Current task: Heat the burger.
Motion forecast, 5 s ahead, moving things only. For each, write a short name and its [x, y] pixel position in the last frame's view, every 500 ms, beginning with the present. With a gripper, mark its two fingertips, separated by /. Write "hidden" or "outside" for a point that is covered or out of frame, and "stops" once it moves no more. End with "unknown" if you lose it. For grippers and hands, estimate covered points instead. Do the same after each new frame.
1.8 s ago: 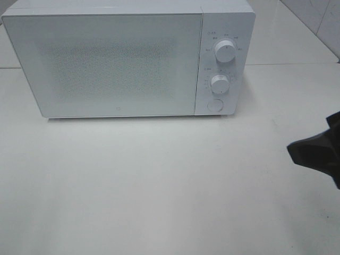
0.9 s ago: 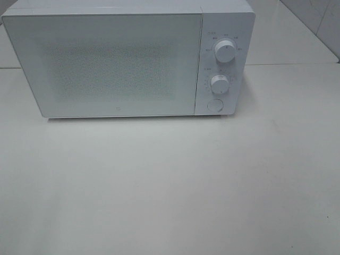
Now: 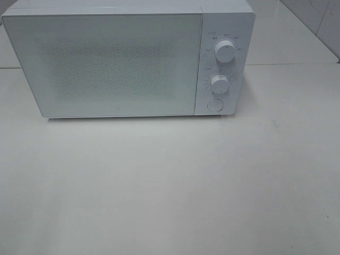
black robot gripper: outside outside outside outside outside [301, 76]/[339, 81] [269, 101]/[329, 103] [244, 112]/[303, 113] [235, 108]/[282, 106] [254, 114]/[259, 112] [247, 116]/[249, 117]

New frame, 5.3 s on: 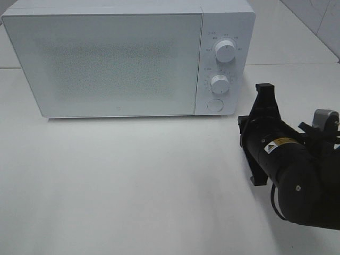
white microwave door: [108, 66] [108, 66] [108, 66] [108, 66] [108, 66] [108, 66] [108, 68] [95, 93] [60, 122] [35, 136] [33, 137]
black robot gripper: [242, 118]/[242, 121] [228, 114]/[228, 117] [219, 107]/[219, 110] [216, 104]/[216, 107] [216, 103]/[216, 106] [214, 103]/[214, 106] [213, 103]/[213, 106] [213, 103]/[213, 106] [214, 102]/[214, 105] [211, 96]/[211, 99] [206, 101]/[207, 104]

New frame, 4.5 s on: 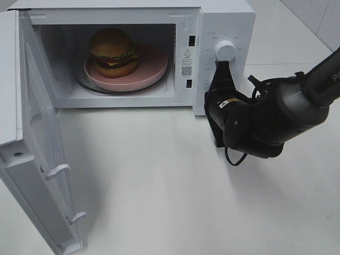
black robot gripper: [210, 95]/[210, 98] [206, 101]/[207, 104] [201, 110]/[205, 108] [205, 117]/[209, 101] [218, 114]/[216, 86] [220, 110]/[216, 76] [210, 109]/[207, 70] [194, 110]/[191, 69] [174, 109]/[170, 69] [155, 103]/[151, 64] [140, 100]/[138, 62]

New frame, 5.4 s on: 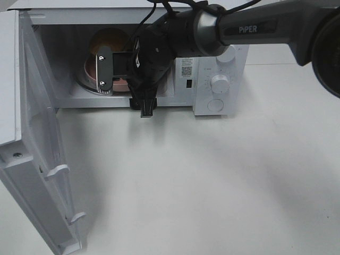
pink plate: [126, 68] [126, 68] [129, 70] [132, 72] [128, 73] [124, 75] [137, 83] [160, 95] [182, 107] [219, 116] [279, 112]
burger: [113, 53] [113, 53] [115, 54] [118, 55] [115, 55] [111, 55] [124, 62] [148, 72] [172, 81] [207, 90] [274, 88]
black robot gripper: [132, 102]/[131, 65] [127, 108]/[129, 72] [130, 92]/[130, 86] [132, 93]/[132, 88] [136, 96]/[136, 91] [144, 98]/[144, 93] [165, 106]/[165, 101] [194, 116]/[195, 111] [224, 127]/[224, 121] [263, 138]/[264, 132] [315, 139]/[316, 133]

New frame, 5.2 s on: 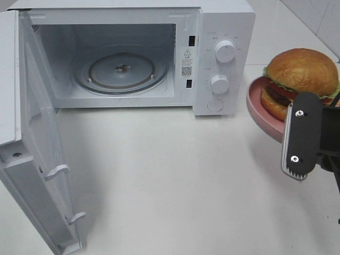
pink plate: [303, 111] [338, 113] [339, 138] [339, 159] [339, 180] [338, 178] stops
burger: [301, 87] [339, 80] [339, 101] hidden hidden hidden hidden hidden hidden hidden hidden
black robot gripper: [336, 139]/[337, 133] outside outside outside [326, 181]/[330, 176] [320, 183]/[327, 173] [317, 193]/[335, 162] [318, 176]/[338, 147] [327, 169]/[339, 146] outside outside

